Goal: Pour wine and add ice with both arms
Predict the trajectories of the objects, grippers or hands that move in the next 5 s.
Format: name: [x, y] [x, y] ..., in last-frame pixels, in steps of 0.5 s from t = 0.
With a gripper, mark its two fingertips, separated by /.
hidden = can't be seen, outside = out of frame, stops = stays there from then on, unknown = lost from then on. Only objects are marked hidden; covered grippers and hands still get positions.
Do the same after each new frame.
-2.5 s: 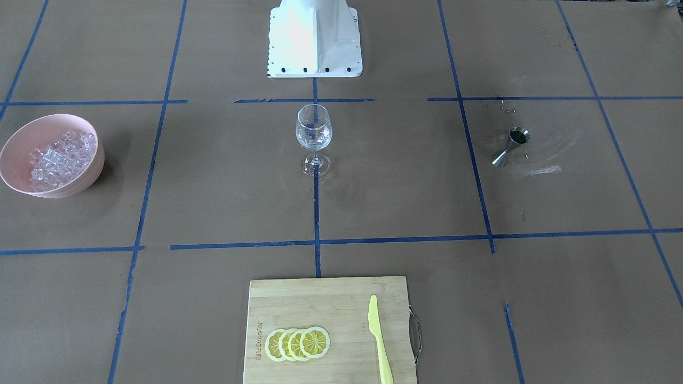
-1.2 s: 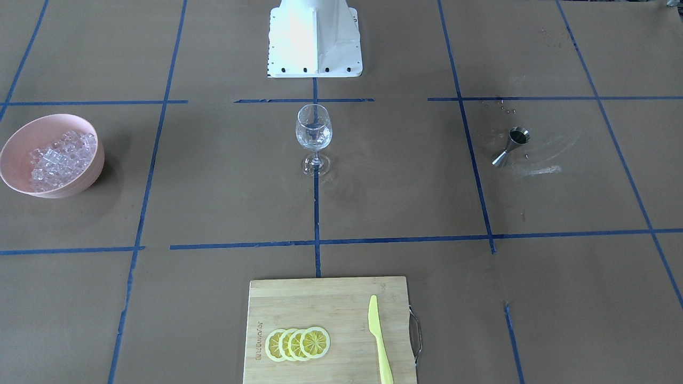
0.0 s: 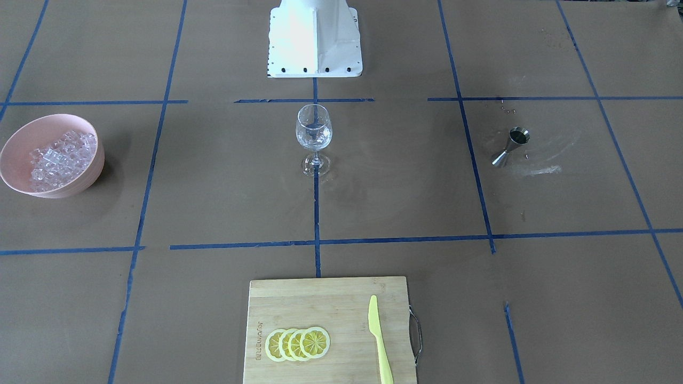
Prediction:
robot's left gripper: outside [673, 151]/[628, 136] [616, 140]/[578, 127] [605, 122]/[571, 109] [576, 121]/[540, 106] [541, 125]/[508, 114] [533, 135]/[501, 126] [531, 141]/[497, 134] [526, 146]/[492, 141] [521, 149]/[492, 145] [524, 151]/[497, 148]

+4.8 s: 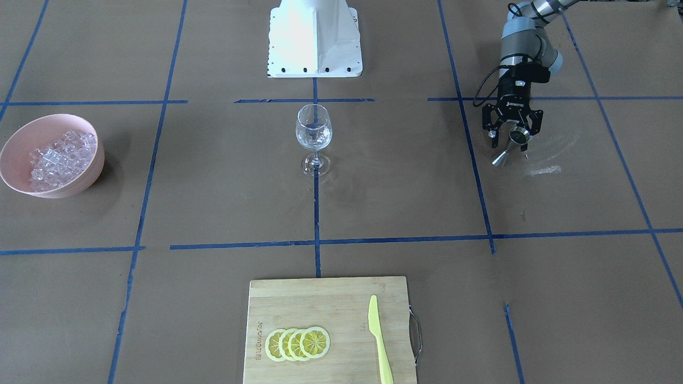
steel jigger: [511, 146] [511, 146] [511, 146] [509, 145] [506, 142] [491, 137] [452, 126] [417, 116] [386, 109] [358, 109] [351, 112]
robot's left gripper: [523, 151]/[496, 148] [525, 152]/[498, 149] [526, 155]/[501, 152] [519, 156]/[508, 155] [511, 156]/[503, 155] [495, 148]/[487, 146] [455, 141]/[445, 139] [417, 126]/[408, 123] [389, 121]/[379, 119] [364, 121]/[355, 119] [356, 123]/[348, 121]

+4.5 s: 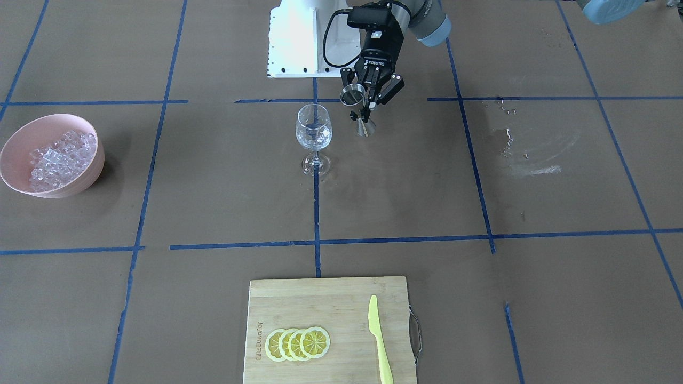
steel jigger: [357, 109] [351, 112] [347, 114] [343, 115] [343, 117] [348, 119] [350, 118] [349, 115] [348, 112] [382, 114] [450, 121]
robot's left gripper: [363, 121]/[354, 120] [356, 123]/[348, 122] [349, 122]/[342, 121] [345, 124]/[339, 123] [348, 128]/[343, 128] [354, 128]/[351, 128] [350, 127]/[349, 128] [348, 126]/[348, 127] [348, 123]/[349, 124] [363, 121]/[359, 122] [432, 127]/[424, 126]

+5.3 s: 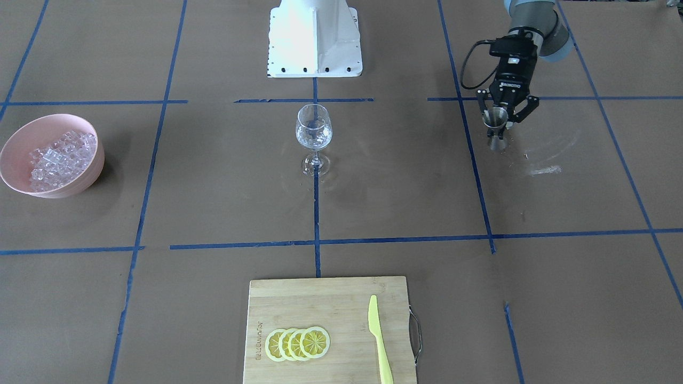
steel jigger: [496, 126] [540, 135] [542, 138] [539, 141] [536, 143] [532, 142] [528, 142] stops
robot's left gripper: [496, 138]/[487, 136] [543, 145]/[534, 143] [545, 148]/[537, 146] [542, 151]/[534, 149] [533, 153]/[525, 152] [528, 153]/[520, 151] [526, 152]/[518, 151] [524, 152]/[516, 150] [526, 152]/[514, 150] [532, 151]/[506, 146] [526, 147]/[499, 140]

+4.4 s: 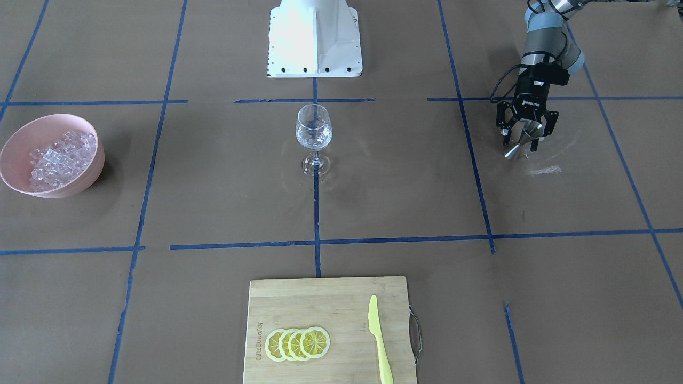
clear ice cube: [58, 159] [58, 159] [58, 159] [58, 159] [58, 159] [58, 159] [58, 159] [58, 159] [60, 156] [64, 151] [117, 147]
robot's left gripper: [533, 151]/[507, 146] [528, 149]/[501, 143] [531, 137]/[504, 128] [545, 130]/[519, 122] [593, 130]/[567, 123] [645, 152]/[614, 144] [676, 161]/[636, 150] stops
robot's right gripper: outside outside outside outside outside [20, 146]/outside [56, 152]/[21, 145] [65, 160]/[36, 148] [63, 160]/[47, 153] [68, 153]/[61, 150] [110, 149]/[102, 147]

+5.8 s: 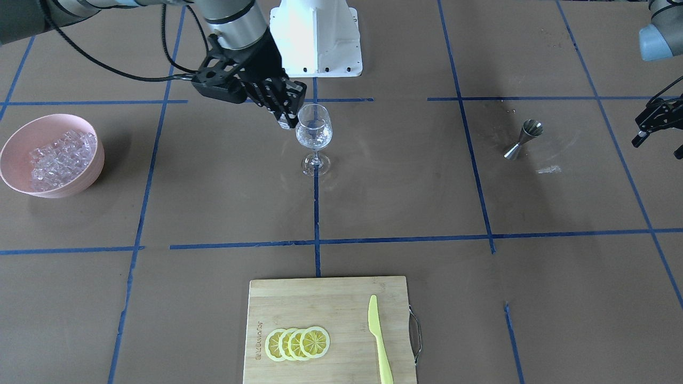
clear ice cube: [286, 123] [312, 118] [314, 122] [314, 127] [314, 134] stops
robot's left gripper: [677, 156]/[638, 145] [677, 156]/[638, 145] [677, 155]/[637, 145] [677, 154]/[638, 144] [677, 154]/[638, 145] [677, 156]/[638, 145] outside/[659, 150] outside outside outside outside
robot's right gripper: [293, 128]/[284, 126] [324, 124]/[315, 121] [321, 117]/[313, 115] [323, 114]/[312, 111] [298, 120]/[269, 110] [129, 150]/[92, 139] outside outside outside stops

